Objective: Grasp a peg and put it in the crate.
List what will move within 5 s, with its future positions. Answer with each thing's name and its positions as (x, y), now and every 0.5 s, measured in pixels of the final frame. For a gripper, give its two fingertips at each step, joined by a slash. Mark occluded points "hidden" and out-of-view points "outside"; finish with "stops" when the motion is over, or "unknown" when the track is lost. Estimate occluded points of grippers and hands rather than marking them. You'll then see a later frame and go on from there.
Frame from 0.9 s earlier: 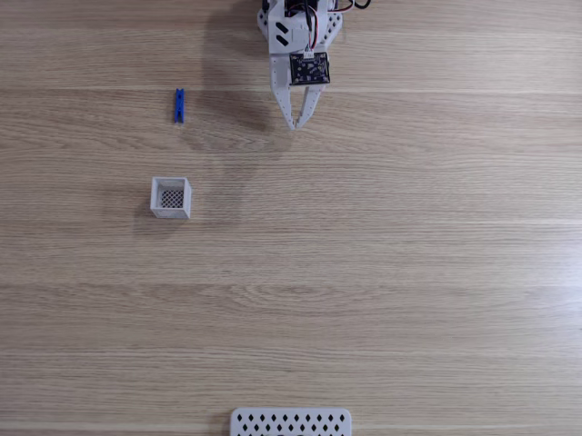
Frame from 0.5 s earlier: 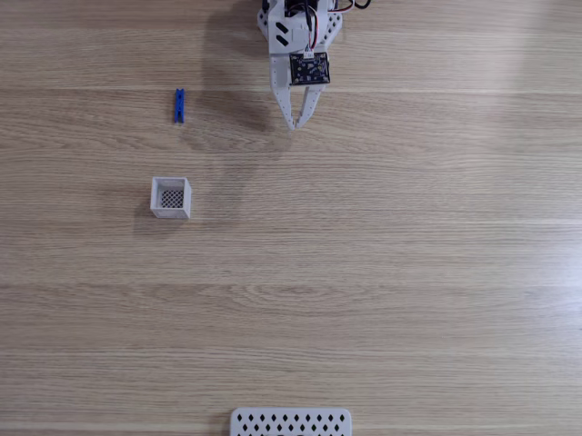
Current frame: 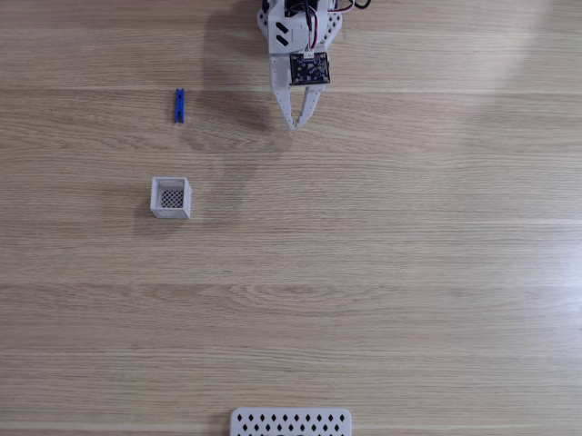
gripper: (294, 128)/(294, 128) (294, 128)/(294, 128) (294, 128)/(294, 128) (294, 128)/(294, 128) (294, 128)/(294, 128) (294, 128)/(294, 128) (294, 128)/(294, 128) (294, 128)/(294, 128) (294, 128)/(294, 128) (294, 122)/(294, 122) (274, 115)/(275, 115)

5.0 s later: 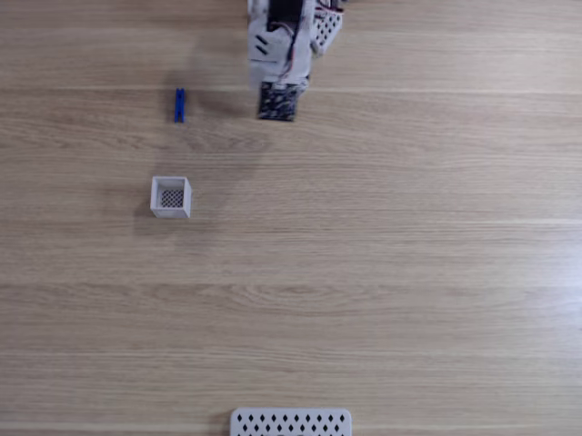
blue clothes peg: (179, 105) hidden hidden (179, 105) hidden hidden (145, 155) (145, 173) (153, 185) (161, 189) (166, 194)
gripper: (274, 115)/(275, 115) (194, 110)/(194, 110) (170, 95)/(178, 94) (160, 100)/(176, 100) (173, 106)/(189, 104) (173, 105)/(179, 105) (153, 121)/(159, 121) (138, 179)/(143, 182) (155, 185)/(159, 188) (163, 187)/(167, 190) (162, 187)/(173, 195)

